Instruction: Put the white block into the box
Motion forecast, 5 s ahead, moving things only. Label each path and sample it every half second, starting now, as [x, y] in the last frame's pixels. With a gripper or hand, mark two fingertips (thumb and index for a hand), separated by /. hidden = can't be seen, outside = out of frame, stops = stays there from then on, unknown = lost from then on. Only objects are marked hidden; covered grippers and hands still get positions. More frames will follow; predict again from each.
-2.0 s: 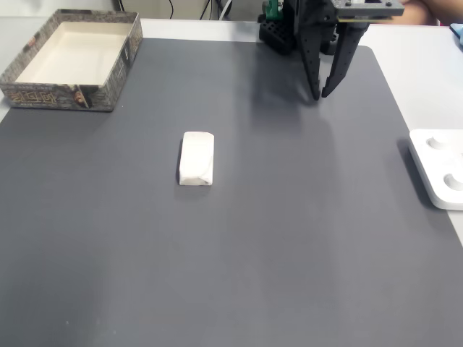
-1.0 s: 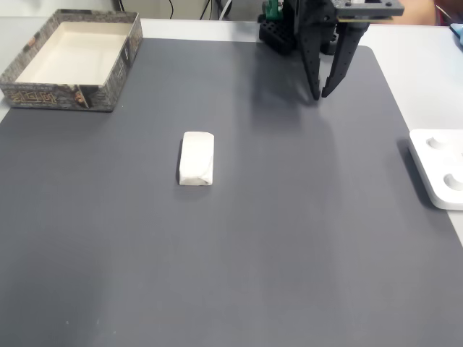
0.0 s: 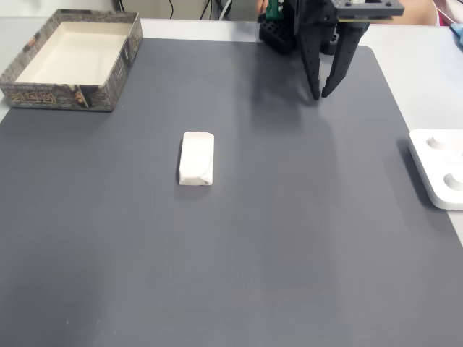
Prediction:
black robot gripper: [316, 100]/[323, 97] [315, 100]/[322, 97] [283, 77]/[291, 74] [250, 86]/[258, 84] [217, 94]/[225, 93] [197, 104]/[206, 104] [191, 106]/[204, 106] [186, 117]/[208, 115] [187, 129]/[222, 124] [182, 128]/[227, 119] [176, 128]/[230, 115]
operator's hand: [263, 10]/[258, 12] [264, 9]/[260, 11] outside outside outside outside outside outside outside outside [254, 15]/[244, 6]

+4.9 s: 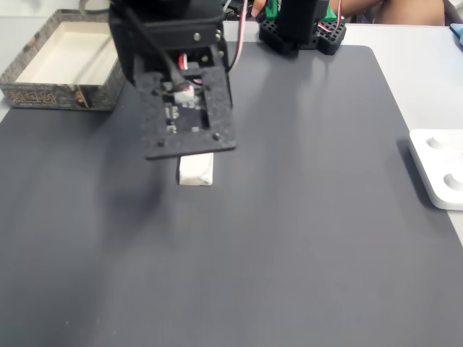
black robot gripper: [176, 126]/[230, 112] [175, 138]/[229, 126] [173, 150]/[227, 140] [173, 156]/[227, 146] [174, 160]/[227, 151] [174, 162]/[224, 155] [177, 161]/[216, 157] [179, 154]/[214, 150] [176, 136]/[211, 132] outside outside
operator's hand: [254, 15]/[246, 6] [253, 17]/[236, 9] [253, 18]/[227, 12] [254, 19]/[226, 13] [255, 19]/[226, 14] [256, 19]/[227, 15] [257, 18]/[228, 14] [257, 17]/[229, 11] [248, 11]/[232, 3] [223, 13]/[219, 3] [197, 14]/[205, 2]

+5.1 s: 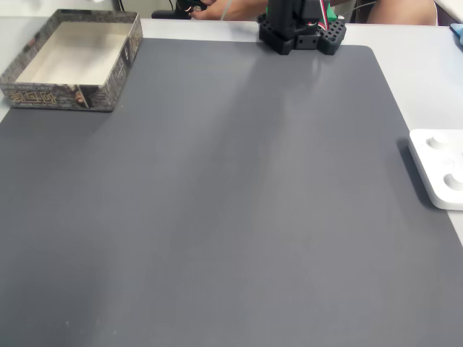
white block: hidden [74, 18] [68, 36] [74, 37] [77, 49] [80, 60] [80, 63] [80, 66] stops
black robot gripper: outside [59, 9]/[91, 23] [53, 29]/[85, 41] [59, 33]/[92, 41] [62, 45]/[94, 52] [64, 53]/[97, 58] [59, 41]/[100, 46] [55, 30]/[103, 34] [87, 22]/[135, 27] [143, 18]/[185, 23] [196, 28]/[231, 32]
operator's hand: [192, 14]/[203, 2] [190, 15]/[202, 8] [202, 15]/[207, 10] [203, 16]/[208, 11] [206, 18]/[207, 8] [208, 18]/[206, 7] [203, 13]/[205, 10] [199, 9]/[204, 14] [211, 9]/[218, 17] [235, 13]/[242, 18] outside

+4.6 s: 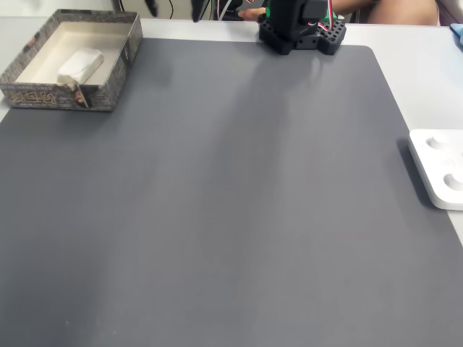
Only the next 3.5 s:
black robot gripper: [155, 17]/[195, 22] [207, 31]/[240, 35] [259, 46]/[285, 48] [275, 59]/[285, 55] [294, 80]/[302, 78] [315, 92]/[324, 90] [315, 97]/[324, 95] [315, 100]/[323, 98]
operator's hand: [239, 14]/[247, 18] outside outside outside [263, 9]/[259, 6] [263, 10]/[258, 9] [263, 11]/[258, 13] [262, 11]/[252, 13]

